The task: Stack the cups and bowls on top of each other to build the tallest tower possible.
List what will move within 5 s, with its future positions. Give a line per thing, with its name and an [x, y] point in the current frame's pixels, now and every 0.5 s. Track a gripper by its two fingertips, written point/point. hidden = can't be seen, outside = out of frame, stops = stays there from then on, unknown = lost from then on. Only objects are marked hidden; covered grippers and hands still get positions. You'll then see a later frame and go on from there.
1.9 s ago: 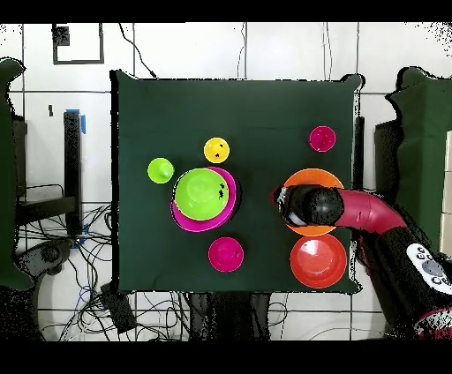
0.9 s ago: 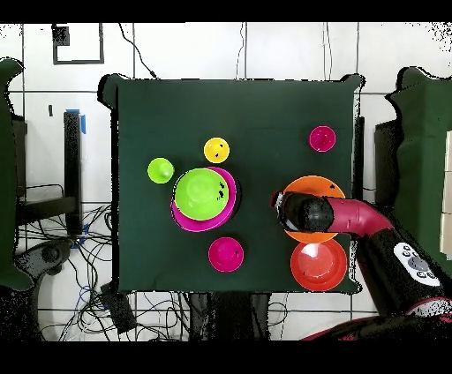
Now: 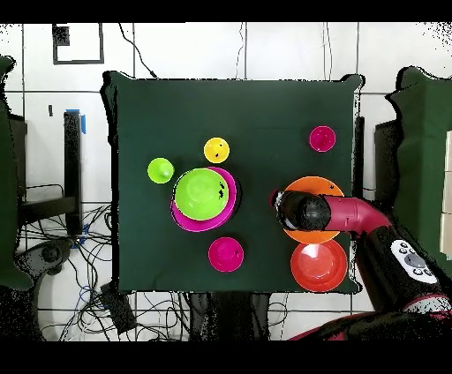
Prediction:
large orange bowl: [314, 210] [315, 210] [320, 207] [321, 205] stops
gripper: [278, 197]/[288, 200] [279, 197]/[288, 200] [294, 192]/[297, 193] [295, 187]/[307, 192] [294, 180]/[307, 186] [300, 179]/[301, 179] [298, 178]/[298, 178] [291, 176]/[304, 181] [289, 177]/[302, 182] [283, 177]/[295, 182] [278, 177]/[290, 181]

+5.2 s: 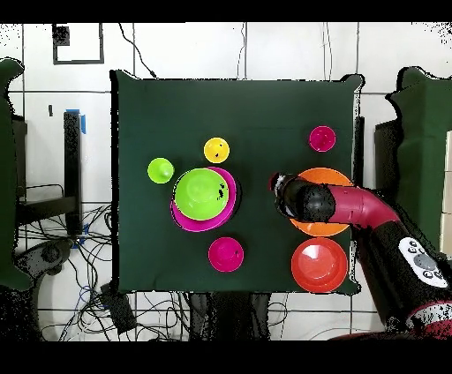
large orange bowl: [322, 202] [323, 203] [325, 210] [325, 210] [325, 210] [325, 210] [326, 210] [327, 210] stops
gripper: [277, 178]/[289, 182] [279, 177]/[291, 181] [297, 178]/[309, 184] [307, 180]/[320, 186] [303, 185]/[315, 191] [296, 187]/[308, 192] [292, 193]/[304, 199] [290, 197]/[301, 202] [288, 201]/[299, 206] [293, 200]/[300, 203] [294, 200]/[300, 203]

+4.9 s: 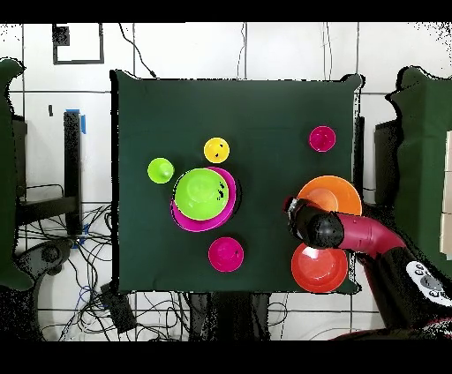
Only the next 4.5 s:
large orange bowl: [329, 209] [335, 210] [338, 213] [334, 209] [322, 209] [315, 200] [309, 190] [302, 185] [290, 171] [277, 148]
gripper: [293, 200]/[300, 203] [302, 196]/[306, 198] [316, 193]/[316, 193] [310, 191]/[310, 191] [300, 191]/[300, 191] [291, 179]/[291, 179] [284, 171]/[284, 171] [275, 165]/[275, 165] [264, 147]/[264, 147] [249, 122]/[249, 122]

